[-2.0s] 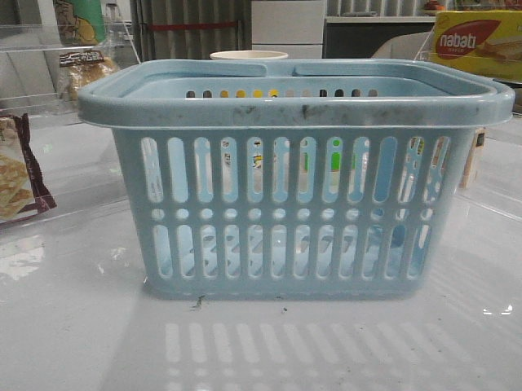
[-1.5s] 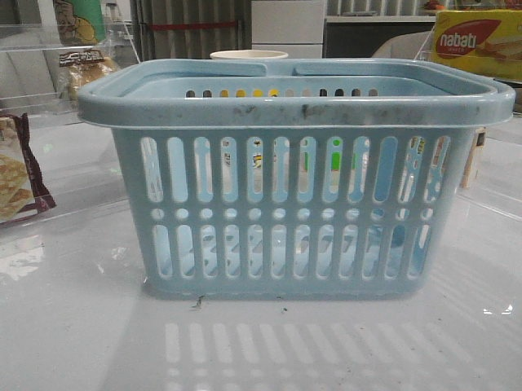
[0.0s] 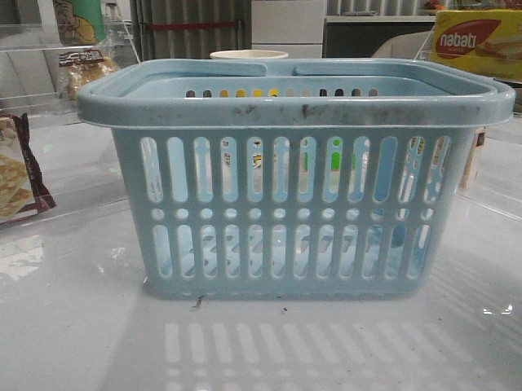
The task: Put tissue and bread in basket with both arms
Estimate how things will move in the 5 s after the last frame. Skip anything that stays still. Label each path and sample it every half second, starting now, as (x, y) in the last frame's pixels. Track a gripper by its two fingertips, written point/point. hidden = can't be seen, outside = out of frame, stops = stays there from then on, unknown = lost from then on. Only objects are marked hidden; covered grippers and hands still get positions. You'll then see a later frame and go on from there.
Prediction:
left gripper: outside outside outside outside outside outside outside outside outside (55, 31)/(14, 31) (91, 62)/(45, 66)

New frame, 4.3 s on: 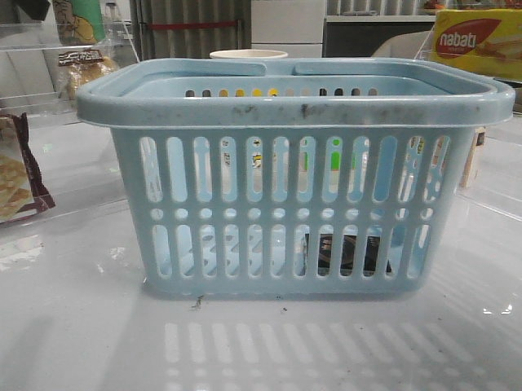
bread in clear wrapper: (88, 77) (88, 77) (86, 75) (82, 72) hidden (253, 108) (261, 212) stops
left gripper: (41, 19)/(2, 16) (77, 50)/(32, 52) (93, 65)/(55, 68) (82, 59)/(62, 57) outside (264, 14)/(233, 13) (266, 8)/(213, 9) outside outside outside outside

